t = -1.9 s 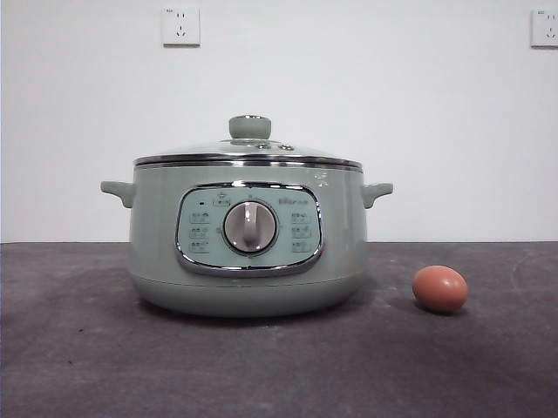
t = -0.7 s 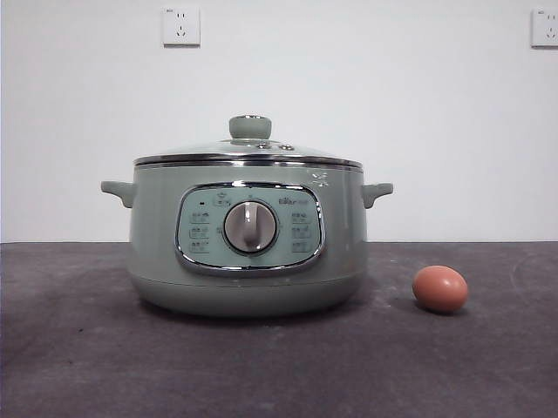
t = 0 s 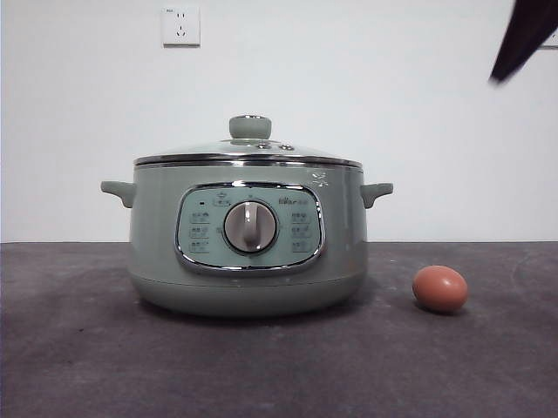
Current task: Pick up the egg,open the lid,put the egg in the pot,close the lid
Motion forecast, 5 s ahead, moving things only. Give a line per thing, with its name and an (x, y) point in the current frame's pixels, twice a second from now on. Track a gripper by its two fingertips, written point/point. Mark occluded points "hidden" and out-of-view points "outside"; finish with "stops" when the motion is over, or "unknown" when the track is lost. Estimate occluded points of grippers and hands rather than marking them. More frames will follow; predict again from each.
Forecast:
brown egg: (440, 289) (440, 289) (441, 290) (465, 214) (517, 83) (550, 23) (553, 23) (552, 23) (515, 32) (378, 82) hidden
glass pot lid with green knob: (248, 148) (248, 148) (248, 148) (248, 148) (248, 148) (248, 148) (248, 148) (247, 145) (217, 96) (160, 3) hidden
left gripper: outside outside outside outside (166, 67)/(223, 23) (195, 101)/(253, 69) (224, 138)/(284, 123) (228, 136)/(279, 129) (229, 128)/(269, 123) outside outside
right gripper: (493, 82)/(556, 118) (424, 234)/(500, 249) (413, 292)/(472, 289) (443, 216)/(491, 212) (499, 77)/(536, 82) (539, 12)/(556, 24) (542, 13)/(556, 25) (541, 12)/(556, 24) (500, 23)/(528, 36) (357, 76)/(401, 88) (243, 173)/(281, 178)

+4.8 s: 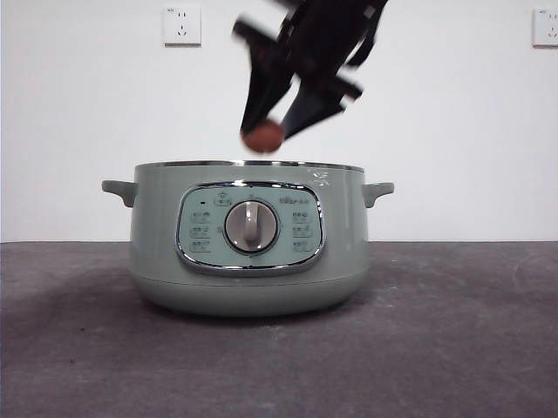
glass pot lid with green knob: hidden hidden hidden (145, 9) (212, 78) (237, 125) (245, 139) (249, 145) stops
left gripper: outside outside outside outside (196, 52)/(242, 49) (223, 104)/(264, 98) (231, 125)/(271, 120) (234, 134)/(275, 130) (235, 138)/(277, 133) outside outside
right gripper: (244, 132)/(282, 139) (241, 183)/(287, 187) (241, 122)/(306, 125) outside outside outside outside outside outside outside outside

